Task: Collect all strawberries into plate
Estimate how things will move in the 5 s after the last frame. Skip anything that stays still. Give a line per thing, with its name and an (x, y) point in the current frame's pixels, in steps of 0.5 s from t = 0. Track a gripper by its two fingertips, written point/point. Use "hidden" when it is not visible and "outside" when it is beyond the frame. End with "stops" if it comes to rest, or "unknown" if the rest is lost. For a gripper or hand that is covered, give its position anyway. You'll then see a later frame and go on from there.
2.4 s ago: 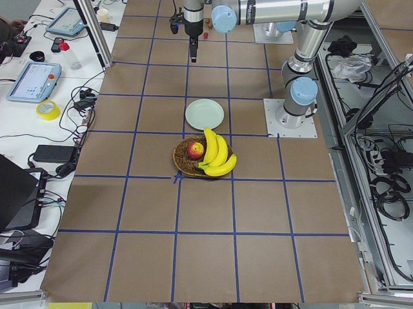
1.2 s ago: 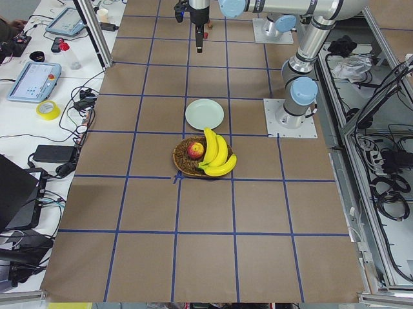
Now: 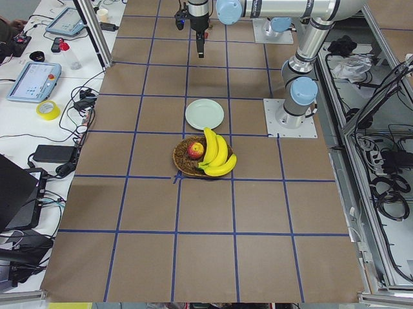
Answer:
small red strawberry: (206, 35) (206, 35) (206, 36) (203, 40) (201, 45) (199, 50) (199, 64) (199, 78) stops
robot's left gripper: (202, 58)/(202, 45) (202, 57)/(202, 44) (200, 43)/(200, 28) (201, 42)/(201, 28) (201, 45)/(201, 31) (204, 51)/(204, 37) (206, 51)/(205, 37) (206, 54)/(206, 40) (207, 55)/(206, 41) stops
robot's right gripper: (204, 37)/(204, 30) (207, 40)/(207, 33) (207, 39)/(206, 35) (204, 36)/(204, 33) (198, 38)/(199, 35) (199, 55)/(201, 53) (197, 73)/(200, 71) (199, 80)/(202, 77) (195, 74)/(201, 69) (194, 51)/(198, 44) (202, 34)/(202, 26)

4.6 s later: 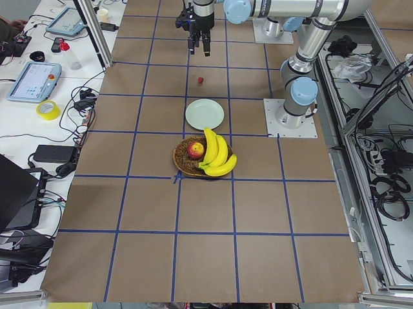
robot's left gripper: (207, 56)/(206, 43) (207, 57)/(206, 44) (205, 59)/(204, 45) (203, 60)/(202, 46) (201, 59)/(201, 46) (201, 59)/(201, 46) (201, 59)/(201, 46) (200, 59)/(199, 46) (200, 59)/(199, 46) (200, 59)/(199, 46) (200, 62)/(199, 50)
robot's right gripper: (195, 48)/(199, 41) (202, 33)/(203, 24) (206, 21)/(204, 14) (209, 14)/(204, 8) (208, 17)/(200, 13) (211, 21)/(201, 18) (212, 23)/(203, 20) (211, 24)/(206, 22) (210, 23)/(206, 21) (203, 19)/(200, 17) (200, 28)/(198, 26)

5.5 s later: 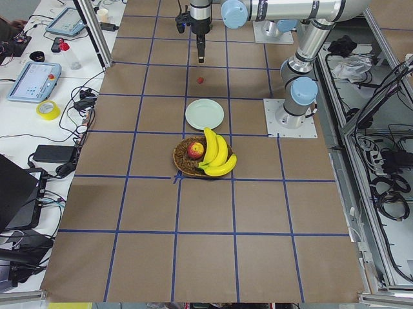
robot's right gripper: (201, 46)/(200, 43) (196, 62)/(196, 59) (196, 71)/(196, 68) (195, 72)/(197, 66) (192, 64)/(193, 56) (192, 43)/(193, 35) (197, 32)/(196, 23) (200, 25)/(200, 16) (204, 23)/(203, 15) (210, 27)/(209, 19) (212, 29)/(211, 22)

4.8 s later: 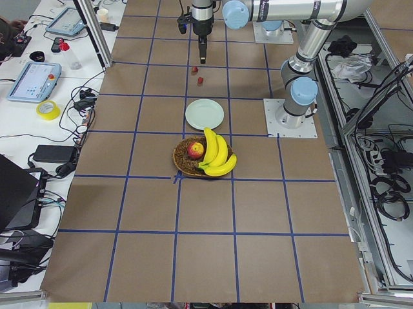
robot's right gripper: (212, 28)/(211, 20) (212, 30)/(211, 23) (211, 30)/(210, 24) (209, 28)/(209, 25) (208, 30)/(208, 27) (205, 42)/(205, 39) (206, 59)/(208, 55) (206, 73)/(208, 70) (207, 77)/(210, 74) (205, 76)/(210, 68) (202, 57)/(207, 50)

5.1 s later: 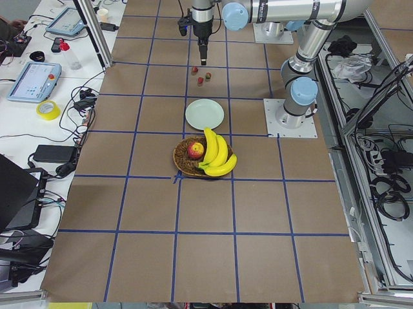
small red strawberry: (200, 80) (200, 80) (200, 80) (200, 80) (200, 80) (200, 80) (200, 80) (200, 80) (199, 79) (200, 85) (201, 92)
robot's left gripper: (204, 66)/(203, 54) (211, 68)/(204, 58) (213, 68)/(203, 59) (208, 77)/(197, 68) (206, 80)/(194, 73) (204, 84)/(192, 77) (204, 85)/(192, 78) (204, 84)/(194, 78) (199, 82)/(195, 80) (199, 85)/(196, 83) (200, 93)/(198, 90)
robot's right gripper: (201, 51)/(206, 44) (203, 23)/(206, 15) (205, 10)/(208, 0) outside outside outside outside outside outside stops

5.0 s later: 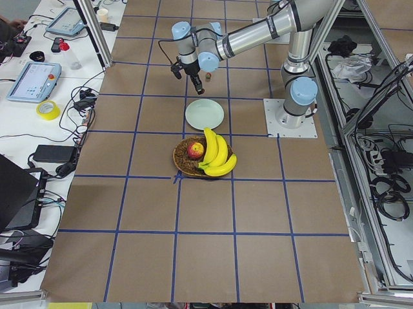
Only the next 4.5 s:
small red strawberry: (201, 91) (203, 107) (205, 120) (207, 125) stops
robot's left gripper: (200, 92)/(198, 89) (203, 113)/(201, 110) (204, 118)/(201, 114) (203, 115)/(198, 106) (204, 94)/(198, 86) (204, 80)/(198, 70) (207, 77)/(200, 67) (210, 80)/(202, 71) (213, 82)/(205, 74) (212, 79)/(208, 75)

